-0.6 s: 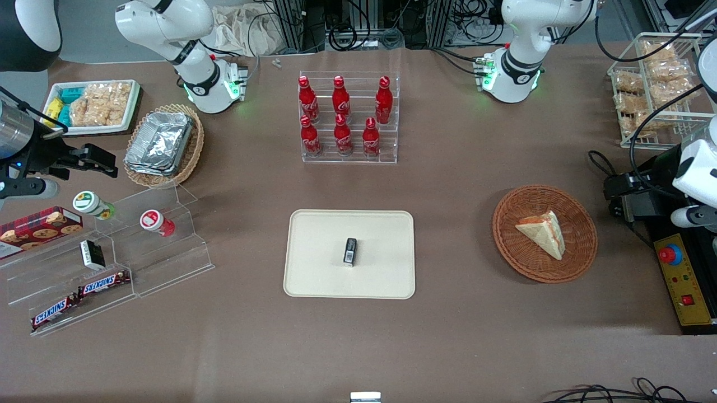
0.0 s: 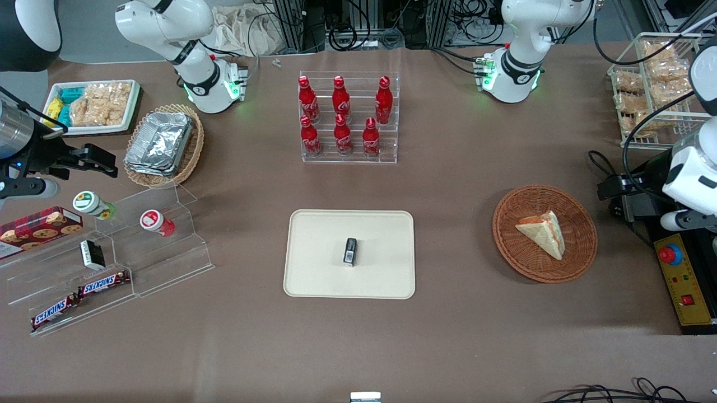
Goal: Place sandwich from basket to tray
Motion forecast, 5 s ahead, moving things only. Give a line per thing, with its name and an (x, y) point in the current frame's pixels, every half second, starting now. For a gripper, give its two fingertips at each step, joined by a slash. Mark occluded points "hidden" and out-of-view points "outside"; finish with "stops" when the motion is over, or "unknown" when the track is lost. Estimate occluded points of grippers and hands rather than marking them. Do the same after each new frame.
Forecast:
triangular sandwich: (543, 233) (543, 233) (543, 233) (543, 233) (543, 233) (549, 233) (536, 228) (507, 219) (441, 232) (402, 253) (391, 257)
gripper: (603, 203)/(645, 196) (584, 220)/(616, 202) (559, 234)/(582, 214) (548, 237)/(567, 216) (538, 236)/(556, 215) (542, 235)/(549, 226) (558, 224)/(563, 218) (513, 209)/(521, 205) (425, 225)/(432, 223) (396, 245)/(403, 244) (388, 251)/(403, 249)

